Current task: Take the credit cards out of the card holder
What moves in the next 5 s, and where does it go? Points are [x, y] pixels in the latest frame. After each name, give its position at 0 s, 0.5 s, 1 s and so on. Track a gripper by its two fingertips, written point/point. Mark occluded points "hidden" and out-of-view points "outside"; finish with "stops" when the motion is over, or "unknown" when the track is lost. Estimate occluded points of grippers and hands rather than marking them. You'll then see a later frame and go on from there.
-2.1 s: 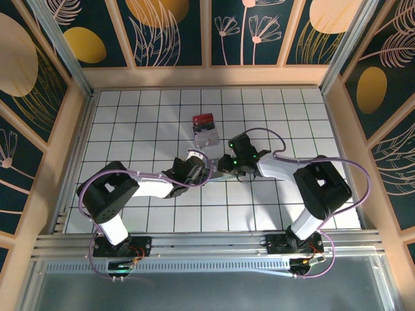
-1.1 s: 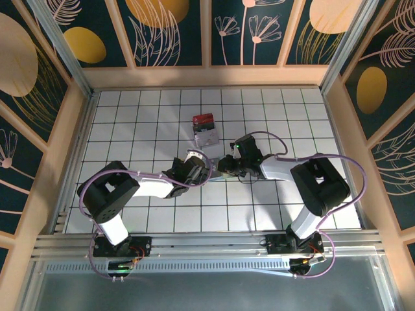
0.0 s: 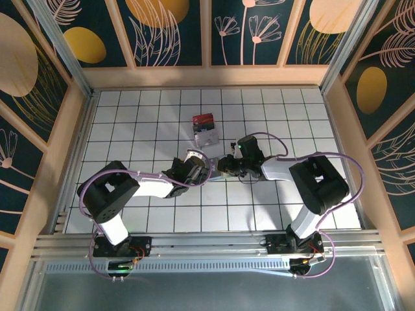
robot's left gripper: [183, 162]/[203, 169] [182, 162]/[203, 169] [182, 162]/[202, 169] [182, 161]/[202, 169] [182, 161]/[203, 169] [182, 161]/[203, 169] [190, 150]/[211, 158] [189, 155]/[209, 164] [189, 155]/[209, 163] [188, 156]/[209, 164] [191, 153]/[211, 162]
robot's right gripper: [217, 168]/[220, 169] [216, 167]/[219, 168] [216, 169]/[217, 170] [217, 170]/[218, 171] [219, 170]/[219, 170] [222, 169]/[222, 170] [223, 169]/[223, 169] [223, 169]/[223, 169] [220, 164]/[221, 165] [224, 163]/[224, 163] [231, 158]/[231, 158]

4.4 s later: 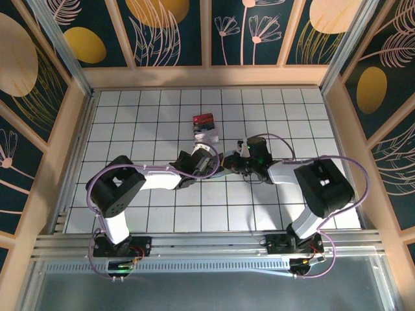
black credit card: [216, 164] [215, 162] [215, 160] [214, 159] [214, 160] [213, 159] [213, 147] [212, 140] [212, 139] [211, 142] [209, 148]
robot's left gripper: [188, 156]/[209, 164] [189, 156]/[210, 164] [195, 141]/[213, 153] [205, 146]/[213, 159] [211, 153]/[213, 159] [211, 157]/[211, 157] [204, 148]/[204, 148] [204, 143]/[204, 143] [202, 139]/[205, 142] [201, 121]/[210, 133] [204, 135]/[208, 143]
robot's right gripper: [222, 164]/[222, 164] [231, 159]/[231, 159] [227, 157]/[227, 157] [220, 161]/[220, 160] [219, 162]/[219, 162] [220, 159]/[223, 158] [227, 151]/[235, 147] [218, 148]/[223, 145] [217, 144]/[217, 144] [217, 148]/[217, 148] [215, 151]/[215, 151]

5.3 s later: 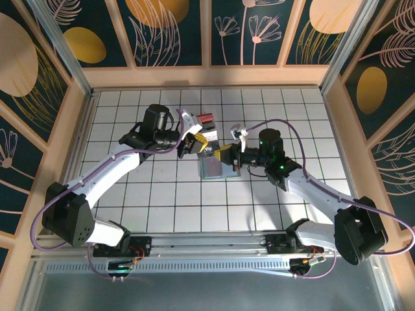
black credit card: [209, 150] [209, 150] [208, 150] [207, 139] [205, 128] stops
robot's left gripper: [206, 141]/[207, 144] [206, 145]/[208, 152] [205, 143]/[208, 151] [206, 148]/[206, 148] [199, 132]/[199, 132] [199, 122]/[199, 122] [204, 126]/[204, 126] [202, 122]/[202, 122] [202, 125]/[202, 125] [202, 124]/[202, 126] [202, 121]/[203, 124]
robot's right gripper: [215, 153]/[215, 153] [214, 152]/[214, 152] [215, 153]/[215, 153] [215, 152]/[215, 152] [225, 140]/[234, 137] [242, 132]/[255, 134] stops

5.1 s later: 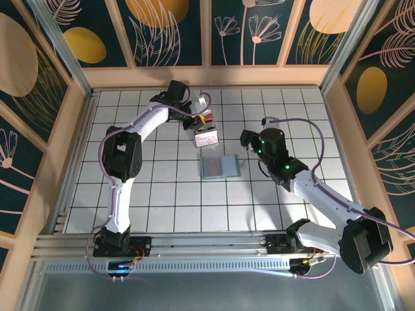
robot's left gripper: [202, 119]/[203, 124] [187, 100]/[200, 119] [157, 107]/[180, 114] [138, 128]/[161, 124] [140, 131]/[161, 125] stops
robot's right gripper: [246, 132]/[257, 134] [238, 139]/[249, 141] [223, 150]/[234, 151] [210, 160]/[222, 159] [206, 165]/[219, 164] [205, 169]/[218, 167] [207, 169]/[216, 168] [210, 168]/[216, 168] [205, 171]/[215, 169] [205, 172]/[215, 171] [208, 170]/[211, 170]

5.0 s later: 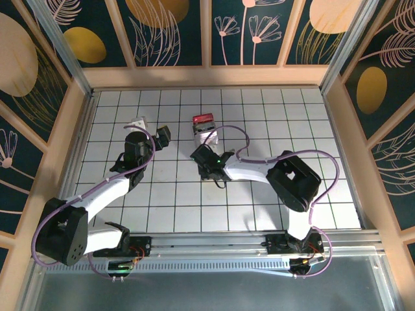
light blue card holder: [220, 167] [223, 166] [226, 164] [226, 164] [229, 163] [230, 162] [230, 162] [230, 161] [230, 161] [219, 164] [217, 166]
red credit card: hidden hidden hidden hidden [224, 163] [224, 163] [225, 162] [225, 162] [226, 162] [215, 165] [212, 166]
robot's left gripper: [141, 132]/[163, 127] [140, 132]/[162, 127] [140, 131]/[162, 127] [140, 131]/[162, 126] [152, 126]/[175, 125] [153, 126]/[177, 126] [156, 125]/[180, 125] [172, 131]/[195, 135] [194, 141]/[215, 149] [190, 142]/[211, 148] [183, 146]/[205, 151]
robot's right gripper: [208, 170]/[211, 170] [211, 167]/[213, 167] [216, 167]/[222, 167] [215, 165]/[218, 164] [219, 164]/[226, 164] [226, 162]/[234, 163] [230, 157]/[238, 159] [242, 156]/[247, 157] [247, 161]/[250, 162] [236, 164]/[239, 165] [234, 166]/[238, 166]

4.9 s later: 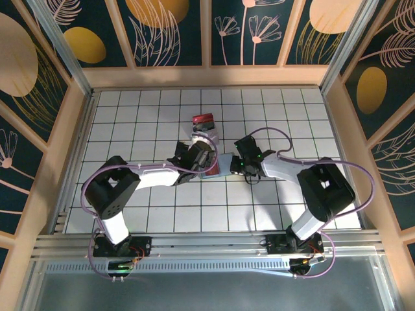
robot's left gripper: [185, 144]/[207, 150] [178, 155]/[200, 160] [178, 158]/[199, 162] stops
robot's right gripper: [233, 168]/[237, 169] [227, 158]/[231, 158] [216, 164]/[219, 164] [215, 166]/[219, 166] [214, 166]/[218, 167] [214, 166]/[217, 167] [214, 166]/[216, 167] [214, 165]/[215, 165] [217, 164]/[217, 164] [218, 163]/[219, 164] [220, 163]/[220, 163]

